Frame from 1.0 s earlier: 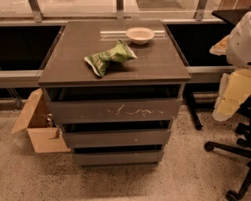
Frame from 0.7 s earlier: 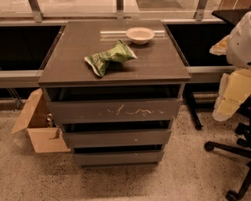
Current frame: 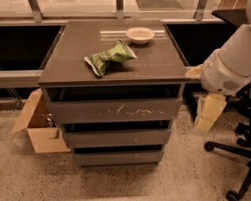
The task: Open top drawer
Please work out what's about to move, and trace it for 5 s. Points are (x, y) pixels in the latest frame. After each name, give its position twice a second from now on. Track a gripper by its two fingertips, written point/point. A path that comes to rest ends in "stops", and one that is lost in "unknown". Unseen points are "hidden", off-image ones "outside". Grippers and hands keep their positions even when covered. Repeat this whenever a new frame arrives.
gray drawer with scratched front: (115, 107) (115, 107) (115, 107) (115, 107) (115, 107) (115, 107) (115, 107) (114, 110) (114, 115) stops
white gripper with yellow fingers: (187, 75)/(199, 133) (174, 87)/(187, 138) (162, 99)/(175, 144) (159, 98)/(171, 143) (158, 92)/(167, 134) (153, 89)/(164, 127) (150, 93)/(157, 123) (149, 100)/(151, 119) (148, 109)/(151, 117) (149, 106)/(154, 124) (148, 106)/(155, 131)

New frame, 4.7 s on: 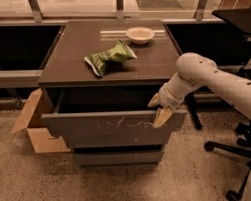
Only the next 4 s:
gray drawer with scratched front: (114, 116) (114, 116) (114, 116) (114, 118) (114, 124) (114, 128) (114, 130) stops
white gripper with yellow fingers: (149, 106)/(155, 126) (148, 106)/(156, 133) (147, 107)/(157, 141) (146, 111)/(156, 145) (146, 123)/(150, 138) (146, 128)/(151, 142) (148, 126)/(156, 144) (150, 122)/(162, 146) (153, 117)/(169, 148)

